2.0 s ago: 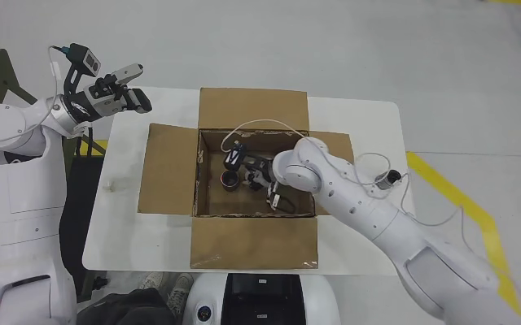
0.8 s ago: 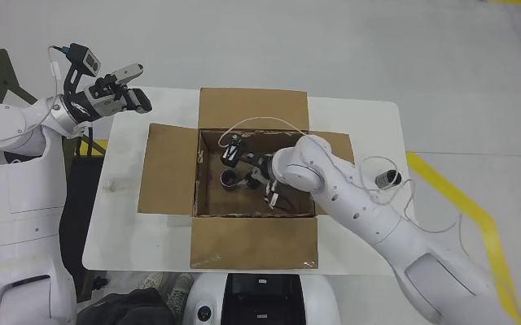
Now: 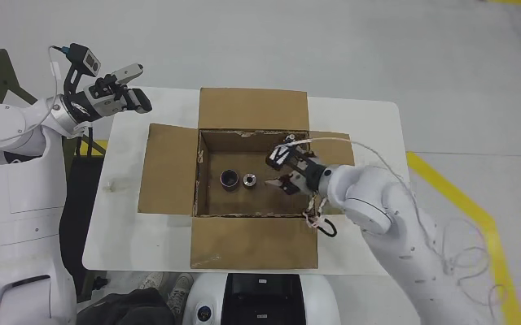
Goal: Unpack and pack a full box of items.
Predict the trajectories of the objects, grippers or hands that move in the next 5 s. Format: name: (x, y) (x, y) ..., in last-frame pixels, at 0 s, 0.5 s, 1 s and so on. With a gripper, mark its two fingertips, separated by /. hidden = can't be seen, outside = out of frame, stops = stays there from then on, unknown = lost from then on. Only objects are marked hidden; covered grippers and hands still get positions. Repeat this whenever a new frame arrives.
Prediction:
robot's right gripper: (265, 186)/(293, 148) (296, 187)/(336, 150) (313, 185)/(355, 155) (315, 183)/(357, 154) (315, 183)/(357, 155) (358, 173)/(404, 162) (379, 174)/(423, 173) (373, 176)/(413, 177) (369, 177)/(408, 178) (373, 176)/(398, 178) (376, 175)/(393, 175)

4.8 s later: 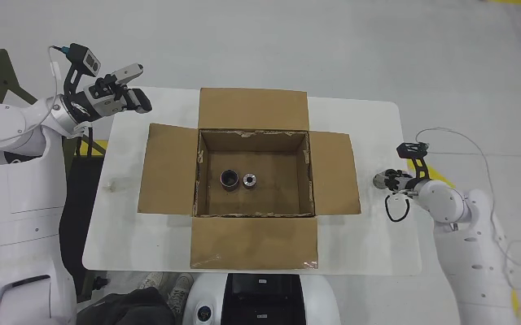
dark metal cylindrical sleeve: (386, 179) (390, 167) (393, 155) (361, 151) (309, 167) (290, 171) (280, 171) (276, 174) (275, 177) stops
robot's right gripper: (376, 176)/(393, 177) (380, 171)/(397, 170) (384, 155)/(405, 150) (348, 154)/(368, 141) (297, 174)/(312, 154) (276, 184)/(289, 164) (269, 178)/(282, 162) (264, 180)/(276, 165) (263, 181)/(276, 167) (258, 190)/(283, 162) (251, 192)/(282, 155)

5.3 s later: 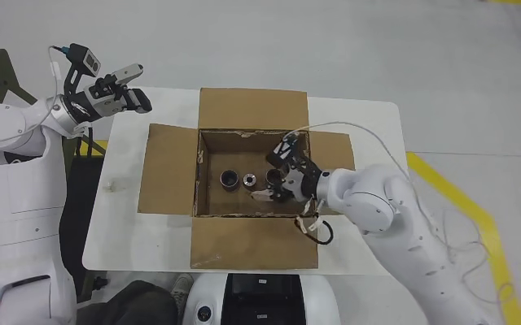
brown cardboard box: (253, 175) (253, 175) (253, 175) (253, 175) (253, 175) (253, 175) (253, 175) (253, 175) (251, 175) (243, 175) (243, 175)
robot's right gripper: (252, 198)/(282, 159) (284, 194)/(302, 167) (340, 181)/(340, 170) (346, 180)/(345, 171) (346, 174)/(347, 170) (364, 157)/(363, 169) (343, 164)/(346, 178) (349, 167)/(347, 177) (337, 175)/(336, 174) (304, 187)/(312, 178) (274, 197)/(291, 186)

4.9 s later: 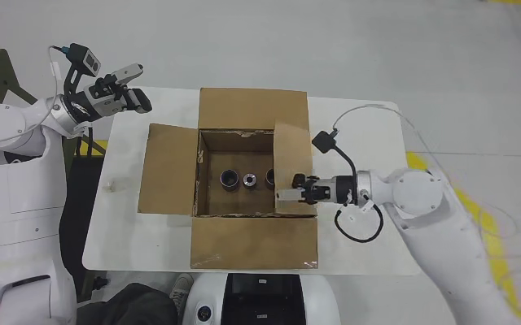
brown cardboard box: (243, 175) (243, 175) (243, 175) (243, 175) (243, 175) (243, 175) (243, 175) (243, 175) (243, 175) (252, 176) (254, 176)
robot's left gripper: (153, 97)/(138, 66) (153, 97)/(138, 66) (153, 97)/(138, 66) (153, 97)/(138, 66) (153, 97)/(138, 66) (153, 97)/(138, 66) (149, 99)/(138, 69) (153, 134)/(149, 112) (169, 133)/(153, 113) (195, 132)/(173, 110) (218, 139)/(208, 121)
robot's right gripper: (278, 196)/(293, 185) (266, 200)/(285, 189) (272, 194)/(289, 184) (330, 159)/(333, 164) (369, 143)/(362, 157) stops

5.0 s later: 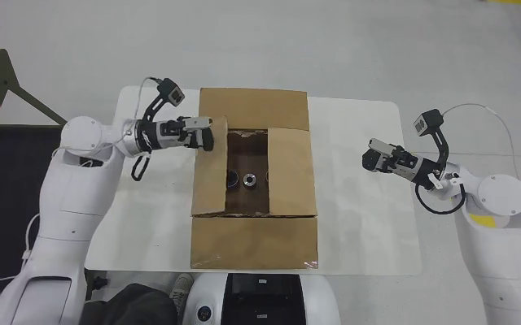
robot's left gripper: (218, 139)/(208, 121) (228, 153)/(233, 143) (226, 144)/(222, 129) (204, 119)/(190, 102) (191, 110)/(179, 92) stops
robot's right gripper: (371, 141)/(364, 156) (371, 141)/(364, 156) (371, 141)/(364, 156) (371, 141)/(364, 156) (371, 141)/(364, 156) (371, 141)/(364, 156) (371, 141)/(364, 156) (372, 146)/(364, 164) (354, 186)/(349, 202) (327, 213)/(328, 224) (310, 229)/(311, 239)

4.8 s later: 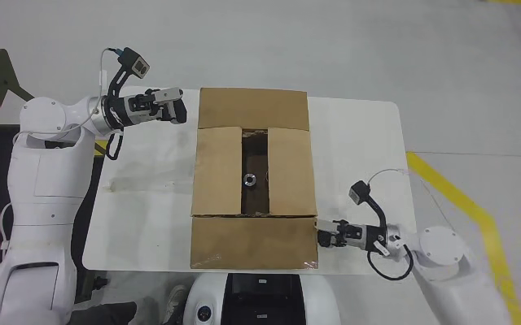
brown cardboard box: (254, 176) (254, 176) (254, 160) stops
robot's left gripper: (191, 110)/(179, 92) (191, 110)/(179, 92) (191, 110)/(179, 92) (191, 110)/(179, 92) (189, 108)/(181, 91) (183, 106)/(179, 87) (192, 106)/(196, 87) (208, 101)/(212, 81) (194, 84)/(191, 63) (181, 95)/(177, 75) (197, 102)/(199, 81)
robot's right gripper: (316, 223)/(318, 234) (312, 232)/(306, 246) (309, 214)/(299, 229) (304, 190)/(294, 205) (298, 184)/(293, 199) stops

